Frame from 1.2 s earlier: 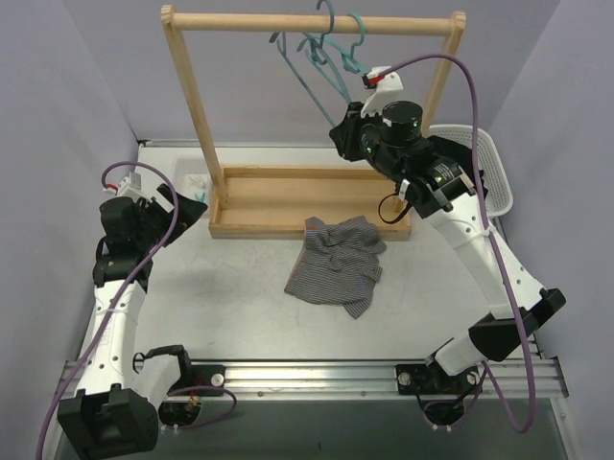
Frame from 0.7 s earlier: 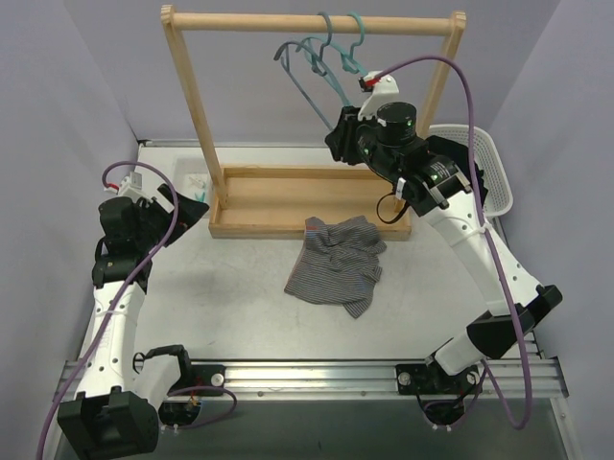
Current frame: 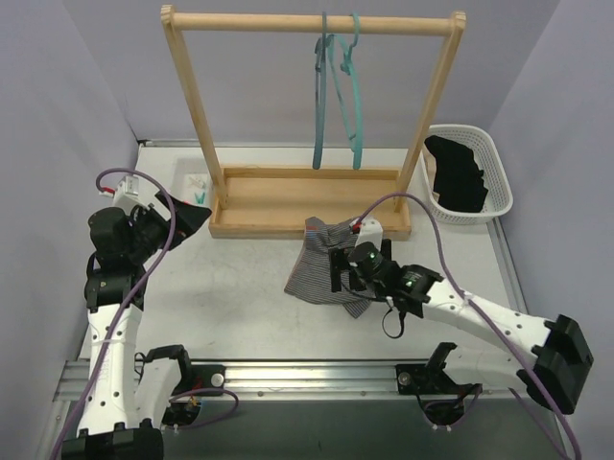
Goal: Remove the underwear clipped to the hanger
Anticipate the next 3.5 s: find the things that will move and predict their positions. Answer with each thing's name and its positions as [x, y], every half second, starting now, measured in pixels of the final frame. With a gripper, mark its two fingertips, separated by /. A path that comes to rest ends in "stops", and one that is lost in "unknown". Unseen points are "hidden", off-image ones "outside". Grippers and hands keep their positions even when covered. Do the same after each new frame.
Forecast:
grey striped underwear: [337, 264] [335, 263] [342, 260] [401, 240] [488, 194] [476, 161] [468, 171] [461, 179]
blue-grey plastic hanger: [320, 93] [312, 91] [307, 90] [309, 87] [311, 89] [315, 92] stops
robot's left gripper: [189, 223]/[209, 209] [194, 232]/[213, 218] [195, 235]/[214, 222] [202, 238]/[220, 226] [213, 236]/[231, 227] [215, 234]/[232, 226] [219, 232]/[235, 225] [228, 234]/[241, 230]
robot's right gripper: [332, 275]/[368, 268] [335, 264]/[368, 264] [349, 266]/[352, 266] [410, 228]/[413, 230] [529, 145]/[531, 148] [490, 147]/[492, 150] [481, 129]/[504, 155] [430, 195]/[459, 209]

